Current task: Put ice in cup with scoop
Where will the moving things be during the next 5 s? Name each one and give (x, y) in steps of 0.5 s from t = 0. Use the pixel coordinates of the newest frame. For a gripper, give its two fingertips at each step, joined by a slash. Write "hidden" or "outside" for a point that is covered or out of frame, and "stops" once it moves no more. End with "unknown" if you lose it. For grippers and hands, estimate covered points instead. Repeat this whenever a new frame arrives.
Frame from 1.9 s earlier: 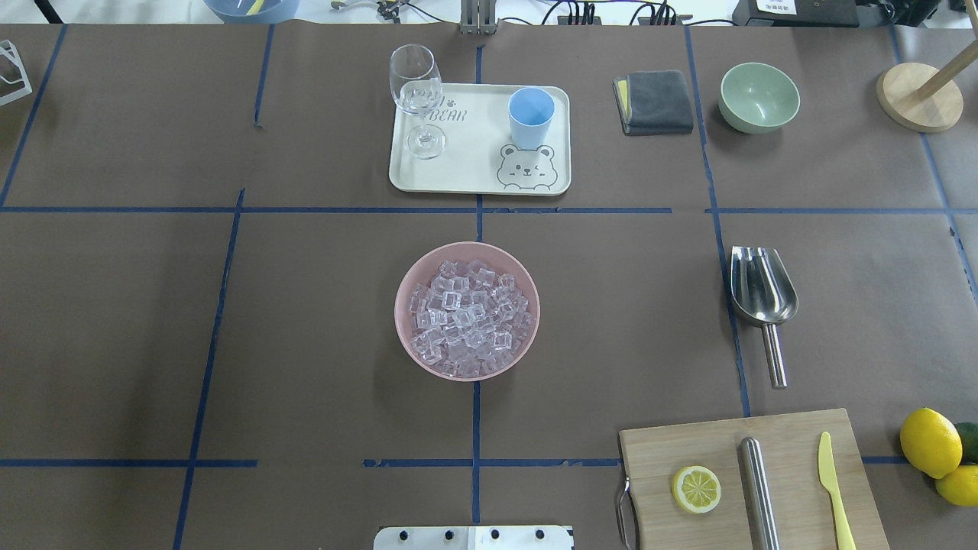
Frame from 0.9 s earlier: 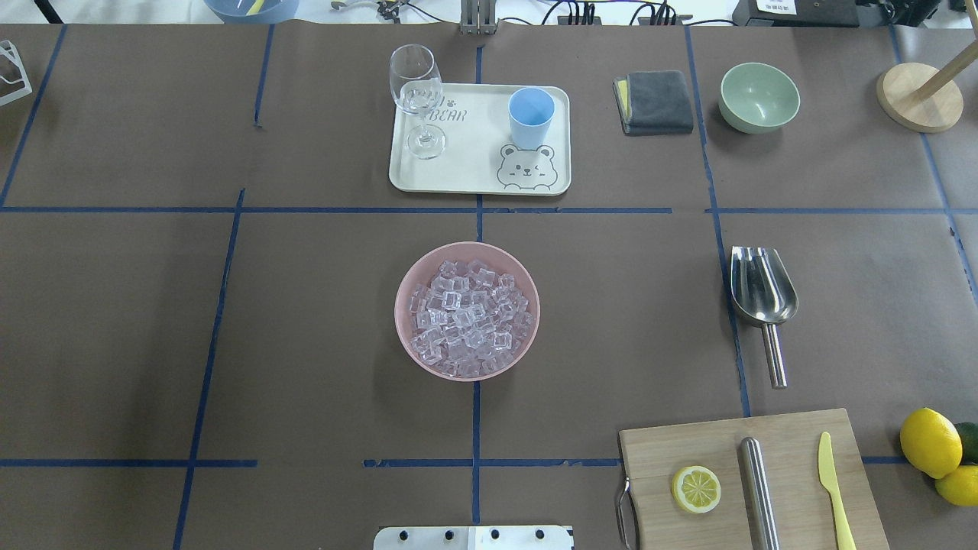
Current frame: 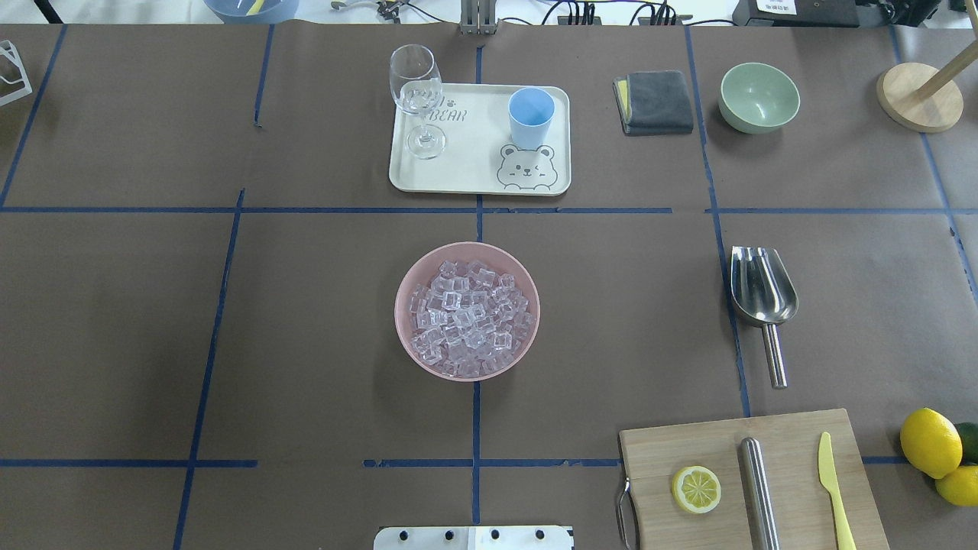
robot's left gripper: outside outside (60, 98)/(83, 151) (218, 182)/(222, 237) (336, 260)/(331, 315) (382, 285)/(378, 339) (398, 298)/(395, 352) stops
robot's right gripper: outside outside (972, 194)/outside (936, 199)/outside (917, 205)/(972, 192) (909, 207)/(964, 195) (875, 220)/(931, 213) (813, 274)/(876, 274) (750, 333)/(813, 340) (740, 354)/(793, 358) (748, 359)/(790, 361)

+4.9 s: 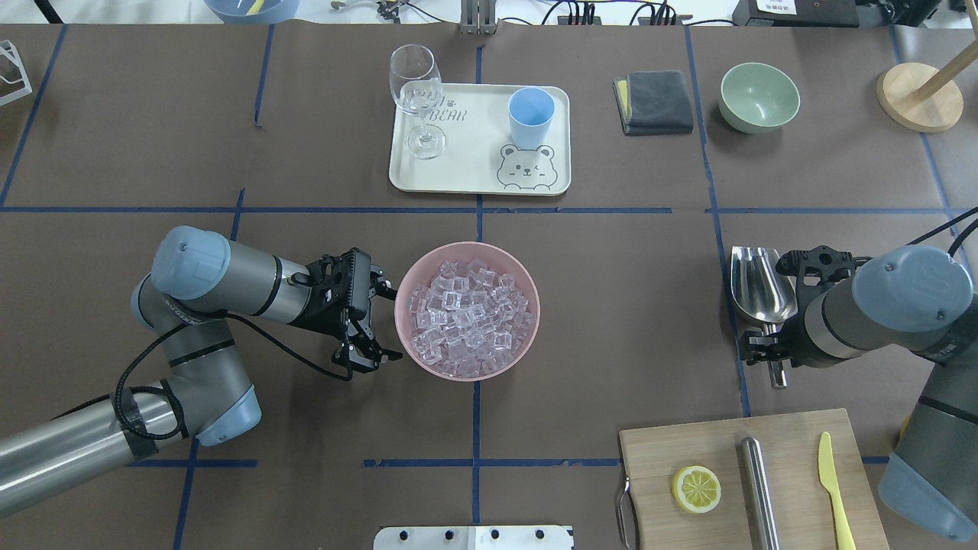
metal ice scoop: (766, 304) (766, 304) (757, 303) (736, 288) (712, 278) (679, 286) (625, 307) (588, 322) (554, 331) (534, 333) (524, 332)
robot's right gripper: (747, 358)/(790, 360) (753, 362)/(783, 363) (761, 361)/(774, 360) (757, 336)/(769, 331) (762, 330)/(771, 320) (745, 328)/(751, 315) (699, 346)/(706, 331) (652, 362)/(658, 346) (629, 369)/(635, 353) (608, 366)/(615, 351) (589, 372)/(596, 356)

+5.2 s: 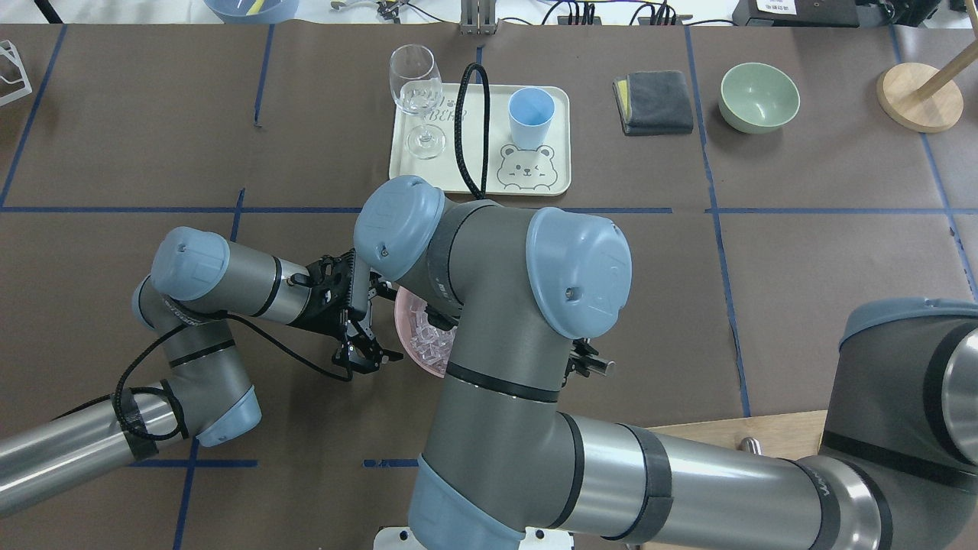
metal ice scoop: (520, 332) (496, 328) (482, 324) (481, 324) (480, 325) (484, 322) (497, 297) (527, 243) (581, 165) (594, 122) (604, 98)
pink bowl of ice cubes: (468, 312) (462, 310) (457, 306) (461, 302) (466, 299) (468, 294) stops
robot's right gripper: (583, 371)/(589, 356) (558, 363)/(565, 349) (545, 358)/(552, 344) (539, 359)/(546, 345) (539, 358)/(545, 345) (545, 355)/(551, 343) (564, 336)/(570, 323) (593, 285)/(602, 272) (643, 214)/(652, 202) (658, 173)/(667, 162) (664, 149)/(673, 137)

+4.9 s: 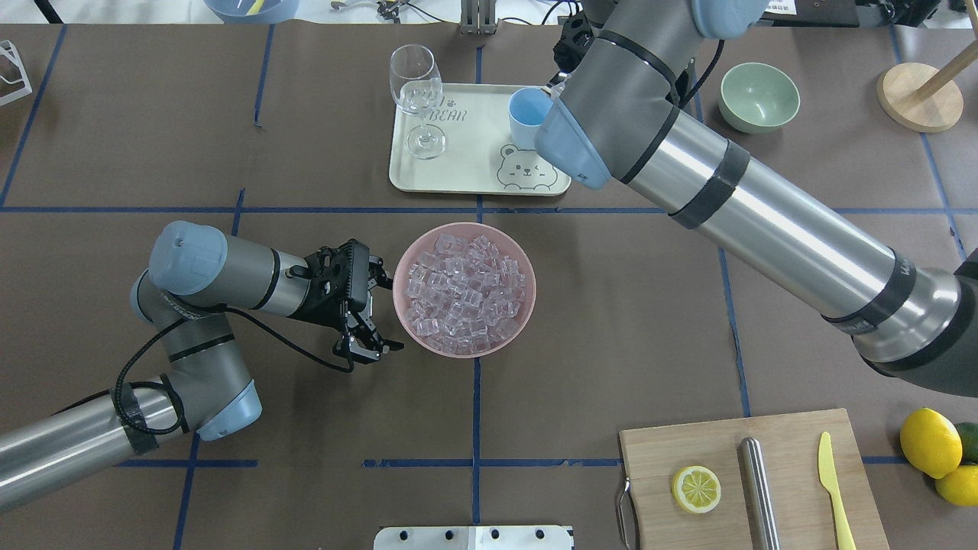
metal ice scoop: (604, 98) hidden hidden hidden hidden (614, 81) (618, 81) (620, 81) (623, 74) (627, 66) (640, 63)
robot's right gripper: (663, 152)/(672, 141) (672, 140)/(679, 129) (676, 139)/(683, 128) (669, 129)/(676, 118) (671, 123)/(678, 112) (667, 124)/(674, 113) (678, 118)/(684, 107) (682, 118)/(688, 106) (680, 117)/(687, 106) (676, 110)/(684, 99) (667, 95)/(680, 87)

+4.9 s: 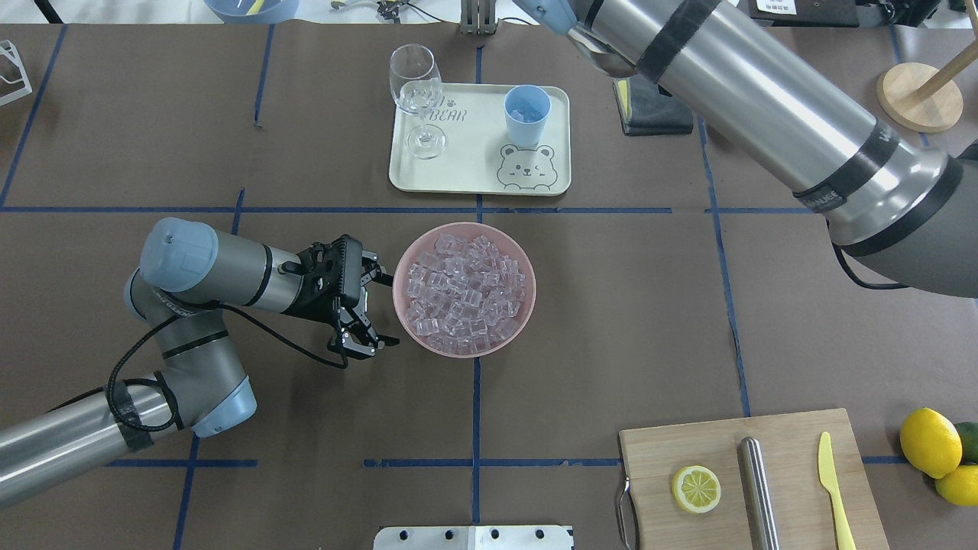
metal ice scoop: (630, 58) (699, 94) (761, 165) (784, 254) (780, 300) (774, 309) stops
robot's left gripper: (397, 286)/(396, 340) (396, 286)/(395, 340) (396, 286)/(395, 340) (395, 288)/(394, 342) (393, 291)/(391, 345) (393, 292)/(391, 346) (393, 292)/(391, 346) (392, 290)/(391, 344) (382, 281)/(381, 335) (347, 256)/(346, 308) (274, 196)/(280, 247)
robot's right gripper: (670, 97)/(682, 88) (701, 131)/(717, 126) (786, 243)/(804, 241) (798, 325)/(814, 323) (792, 373)/(808, 372) (785, 380)/(800, 379) (768, 379)/(807, 374) (757, 317)/(822, 311) (831, 224)/(899, 211) (929, 189)/outside outside

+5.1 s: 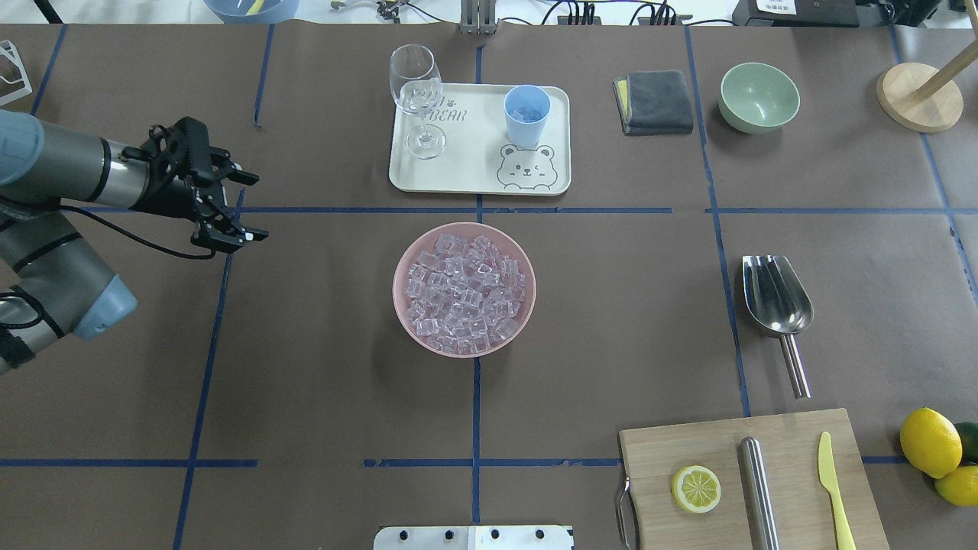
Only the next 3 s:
robot's left gripper: (260, 187)/(268, 238) (161, 140)/(182, 184) outside outside outside outside outside

